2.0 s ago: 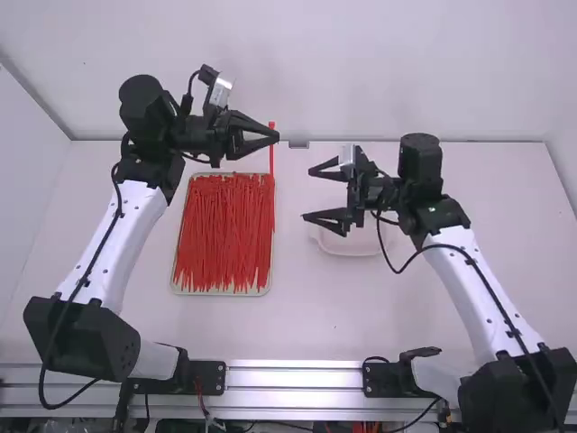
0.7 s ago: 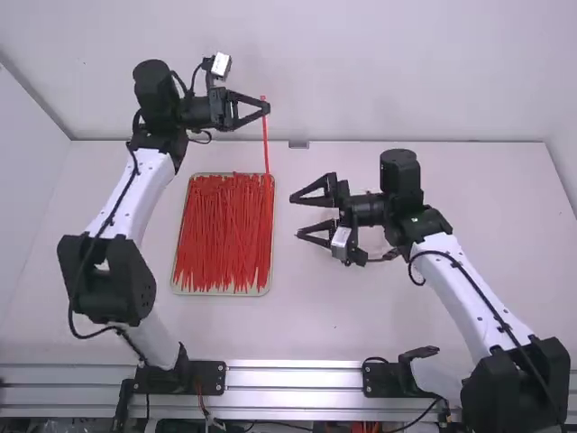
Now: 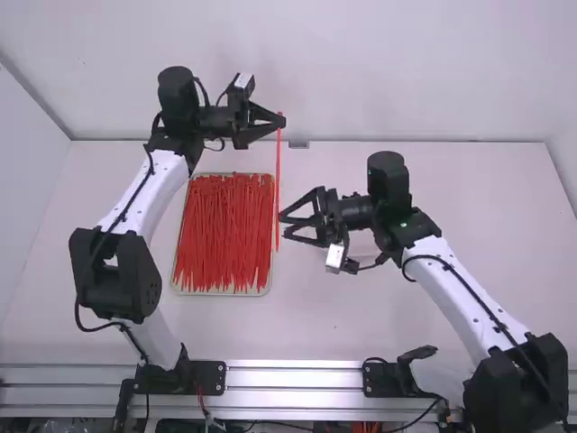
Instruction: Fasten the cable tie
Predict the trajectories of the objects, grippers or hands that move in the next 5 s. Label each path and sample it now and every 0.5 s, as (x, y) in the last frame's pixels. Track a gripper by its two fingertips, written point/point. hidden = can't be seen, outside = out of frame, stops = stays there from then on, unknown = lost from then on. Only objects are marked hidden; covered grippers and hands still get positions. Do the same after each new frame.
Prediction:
red cable tie: (278, 181) (281, 180) (281, 180) (281, 184) (282, 183) (283, 178) (284, 173) (284, 167) (283, 148) (285, 135) (281, 140)
robot's left gripper: (285, 121)/(285, 121) (284, 121)/(284, 121) (284, 121)/(284, 121) (286, 126)/(286, 126) (287, 126)/(287, 126) (287, 127)/(287, 127) (287, 128)/(287, 128) (288, 128)/(288, 128) (287, 112)/(287, 112) stops
robot's right gripper: (285, 234)/(281, 218) (284, 231)/(281, 219) (283, 226)/(281, 218) (283, 222)/(281, 216) (282, 219)/(282, 219) (282, 218)/(282, 218) (282, 206)/(282, 206) (282, 211)/(282, 211) (281, 179)/(281, 179) (286, 158)/(286, 158) (278, 162)/(278, 162)

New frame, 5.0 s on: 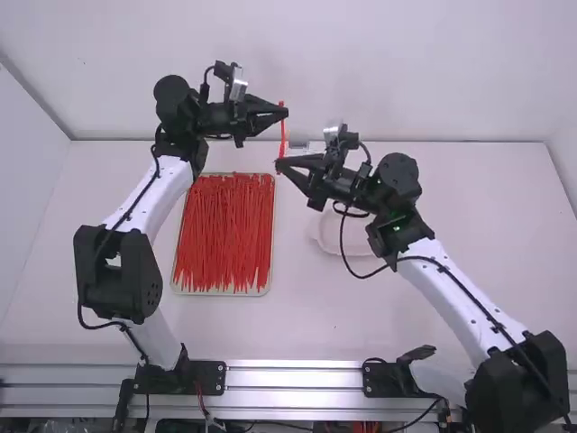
red cable tie: (281, 140) (282, 153) (287, 158) (289, 163) (291, 166) (293, 166) (294, 165) stops
robot's left gripper: (288, 112)/(288, 112) (292, 126)/(292, 126) (298, 136)/(298, 136) (298, 142)/(298, 142) (303, 145)/(303, 145) stops
robot's right gripper: (278, 162)/(278, 162) (276, 176)/(276, 176) (285, 172)/(285, 172) (281, 175)/(281, 175) (286, 172)/(286, 172) (286, 171)/(286, 171) (288, 169)/(288, 169) (290, 168)/(290, 168) (290, 168)/(290, 168) (290, 168)/(290, 168) (295, 164)/(295, 164)

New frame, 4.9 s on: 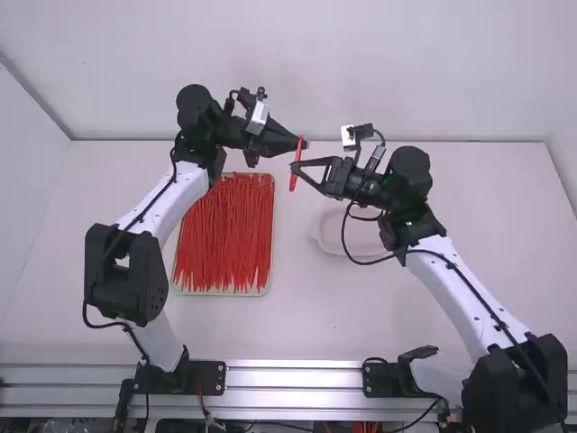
red cable tie: (297, 163) (298, 161) (299, 158) (299, 157) (299, 156) (299, 156) (299, 157) (298, 162) (298, 167) (298, 175) (298, 179)
robot's left gripper: (306, 145)/(306, 145) (307, 145)/(307, 145) (307, 144)/(307, 144) (308, 145)/(308, 145) (306, 151)/(306, 151) (307, 149)/(307, 149) (305, 150)/(305, 150) (305, 156)/(305, 156) (305, 160)/(305, 160) (307, 168)/(307, 168) (306, 173)/(306, 173)
robot's right gripper: (293, 165)/(293, 165) (297, 159)/(297, 159) (298, 156)/(298, 156) (299, 151)/(299, 151) (305, 151)/(305, 151) (301, 151)/(301, 151) (300, 148)/(300, 148) (301, 149)/(302, 154) (305, 147)/(306, 153) stops

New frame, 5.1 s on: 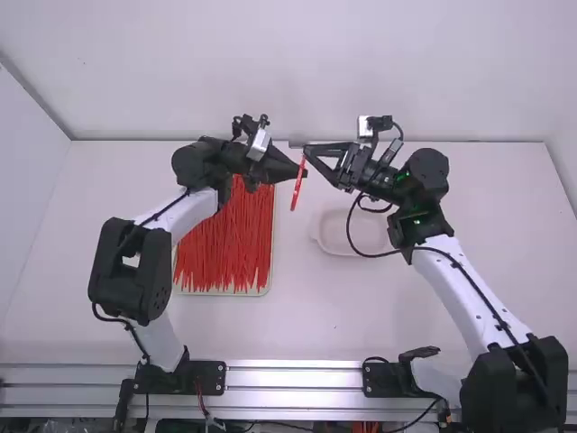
red cable tie: (298, 180) (302, 182) (303, 183) (307, 179) (312, 172) (315, 165) (319, 169) (315, 165) (315, 167) (314, 165) (313, 162)
robot's left gripper: (307, 174)/(307, 174) (312, 178)/(312, 178) (312, 176)/(312, 176) (315, 174)/(315, 174) (316, 184)/(316, 184) (313, 196)/(313, 196) (311, 207)/(311, 207) (307, 201)/(307, 201) (306, 204)/(306, 204) (306, 198)/(306, 198) (306, 197)/(306, 197)
robot's right gripper: (306, 149)/(306, 154) (304, 153)/(305, 156) (305, 156)/(305, 156) (312, 147)/(312, 147) (322, 134)/(322, 134) (324, 115)/(324, 115) (324, 109)/(327, 127) (306, 158)/(322, 178) (300, 174)/(308, 181) (301, 178)/(307, 183) (304, 180)/(304, 180)

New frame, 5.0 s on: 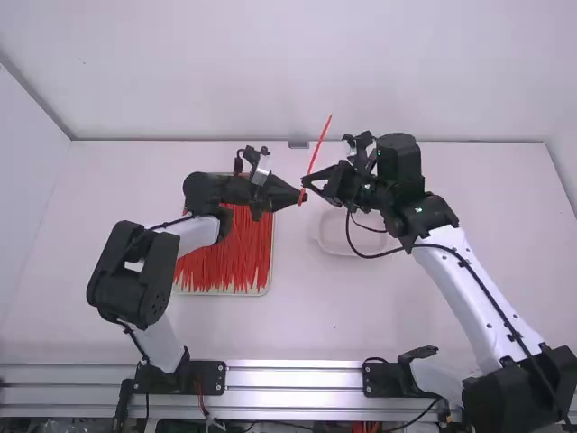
red cable tie: (313, 162) (325, 167) (337, 173) (350, 178) (356, 192) (357, 203) (359, 211) (356, 226) stops
robot's left gripper: (306, 197)/(306, 197) (307, 175)/(305, 201) (277, 184)/(284, 192) (268, 198)/(281, 204) (265, 208)/(280, 212) (265, 207)/(280, 212) (265, 207)/(280, 212) (260, 208)/(276, 213) (227, 205)/(254, 208) (214, 200)/(244, 203) (200, 199)/(225, 204)
robot's right gripper: (304, 180)/(304, 180) (305, 183)/(305, 183) (322, 195)/(322, 195) (341, 194)/(341, 194) (347, 210)/(347, 210) (349, 216)/(349, 216) (347, 213)/(359, 219) (339, 218)/(370, 232) (342, 214)/(376, 229) (344, 213)/(377, 225) (390, 210)/(415, 219)

